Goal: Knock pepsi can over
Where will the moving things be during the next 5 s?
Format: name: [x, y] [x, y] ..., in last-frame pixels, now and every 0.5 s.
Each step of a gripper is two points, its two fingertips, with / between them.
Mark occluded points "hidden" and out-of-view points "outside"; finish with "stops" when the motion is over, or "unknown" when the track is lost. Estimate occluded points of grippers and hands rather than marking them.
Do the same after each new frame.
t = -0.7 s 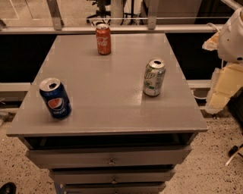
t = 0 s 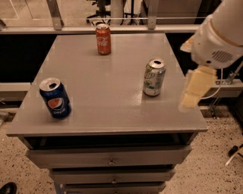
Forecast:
blue pepsi can: [55, 99] [55, 99] [55, 99] [55, 99] [55, 99] [55, 99] [55, 99] [55, 99] [63, 94] [76, 85] [94, 73]
robot gripper: [185, 109]/[182, 48] [157, 111]/[159, 50] [136, 112]/[142, 53] [118, 113]/[127, 55] [96, 113]/[112, 57] [73, 116]/[94, 63] [51, 120]/[75, 69] [35, 121]/[61, 75] [47, 107]/[66, 75] [66, 92]/[79, 70] [85, 81]/[96, 58]

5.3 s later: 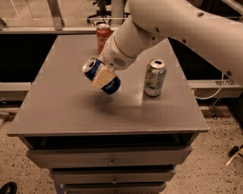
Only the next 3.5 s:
blue pepsi can: [102, 76] [100, 86] [96, 92] [90, 92] [89, 89] [88, 88] [88, 86] [88, 85]
robot gripper: [94, 85]/[100, 62] [95, 98]/[97, 72] [92, 105]/[90, 79] [90, 116]/[82, 76] [93, 121]/[81, 72] [96, 118]/[86, 69] [102, 111]/[100, 60] [108, 104]/[114, 52]

